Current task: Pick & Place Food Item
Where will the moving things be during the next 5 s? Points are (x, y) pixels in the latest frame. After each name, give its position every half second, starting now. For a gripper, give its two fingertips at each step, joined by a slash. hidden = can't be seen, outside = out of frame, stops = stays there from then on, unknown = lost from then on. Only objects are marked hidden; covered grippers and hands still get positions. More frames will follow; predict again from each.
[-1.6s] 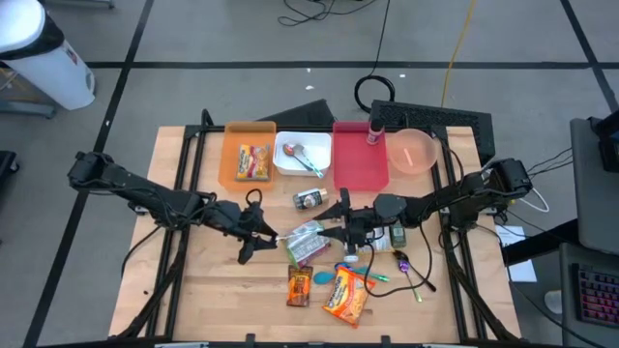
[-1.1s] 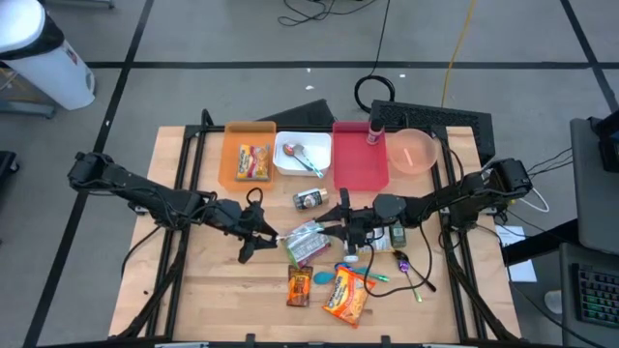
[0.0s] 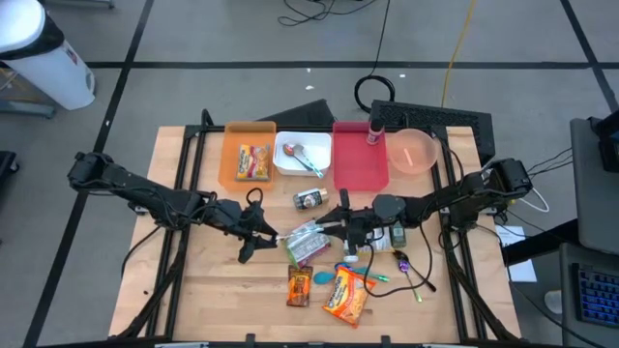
spoon with light blue handle: (297, 234) (297, 235) (297, 236) (296, 223) (298, 204) (300, 182) (301, 172) (302, 162) stops
robot's left gripper: (278, 235)/(277, 246) (278, 236)/(277, 246) (278, 236)/(277, 247) (283, 223)/(281, 240) (276, 191)/(275, 210) (280, 191)/(282, 210) (282, 186)/(285, 206) stops
robot's right gripper: (317, 231)/(316, 223) (317, 232)/(316, 228) (317, 231)/(317, 229) (316, 227)/(316, 225) (318, 207)/(318, 205) (314, 178)/(314, 176) (316, 163)/(316, 161) (305, 164)/(305, 163) (305, 166)/(305, 165) (306, 170)/(307, 169) (307, 172)/(308, 168)

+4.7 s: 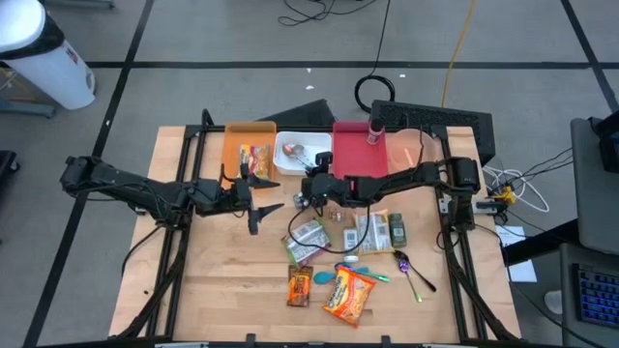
robot's left gripper: (281, 185)/(284, 204) (281, 185)/(284, 204) (281, 185)/(284, 204) (281, 185)/(284, 204) (281, 185)/(284, 204) (281, 186)/(284, 205) (280, 189)/(283, 207) (281, 190)/(284, 208) (294, 189)/(298, 206) (295, 188)/(300, 205) (296, 185)/(302, 201)
robot's right gripper: (307, 171)/(307, 168) (307, 171)/(308, 168) (308, 176)/(309, 169) (309, 179)/(310, 169) (309, 181)/(309, 169) (305, 196)/(305, 184) (313, 207)/(314, 193) (342, 199)/(345, 186) (348, 197)/(355, 185) (348, 201)/(355, 187) (347, 204)/(353, 190)

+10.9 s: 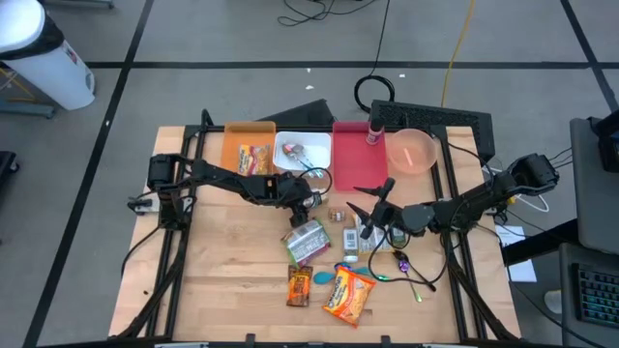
spice jar with black and white label: (310, 199) (310, 199) (305, 202) (307, 204) (309, 207) (310, 209) (319, 212) stops
robot's left gripper: (301, 191)/(307, 211) (303, 194)/(308, 208) (296, 196)/(300, 211) (290, 187)/(293, 205) (285, 189)/(285, 210) (306, 202)/(306, 222) (312, 205)/(313, 223) stops
robot's right gripper: (347, 202)/(353, 188) (347, 202)/(353, 188) (347, 202)/(353, 188) (347, 202)/(353, 188) (347, 201)/(353, 187) (341, 227)/(341, 211) (341, 230)/(340, 209) (337, 230)/(337, 207) (330, 228)/(330, 203) (326, 231)/(324, 206) (325, 227)/(324, 207)

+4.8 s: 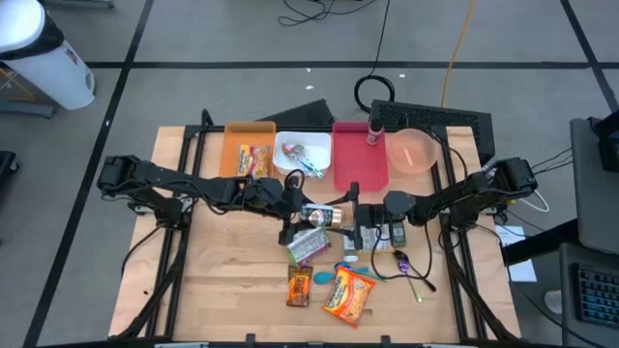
spice jar with black and white label: (322, 216) (321, 216) (321, 215) (320, 212) (321, 212) (330, 192) (341, 168) (343, 141) (348, 133) (361, 136) (370, 135)
robot's left gripper: (317, 206)/(316, 226) (317, 203)/(316, 226) (317, 200)/(317, 227) (318, 200)/(317, 226) (308, 185)/(310, 212) (274, 178)/(277, 204) (277, 179)/(283, 203) (279, 168)/(288, 190) stops
robot's right gripper: (325, 229)/(324, 207) (325, 228)/(324, 208) (325, 225)/(325, 206) (325, 222)/(325, 203) (325, 221)/(325, 203) (334, 207)/(336, 188) (345, 178)/(349, 159) (348, 150)/(353, 132) (349, 141)/(352, 124) (364, 150)/(366, 136) (374, 152)/(379, 138)

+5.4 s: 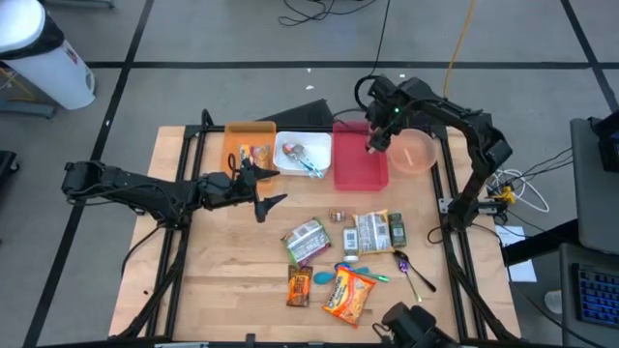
robot's right gripper: (378, 148)/(386, 137) (375, 152)/(383, 142) (376, 151)/(383, 139) (376, 157)/(382, 145) (378, 156)/(384, 144) stops

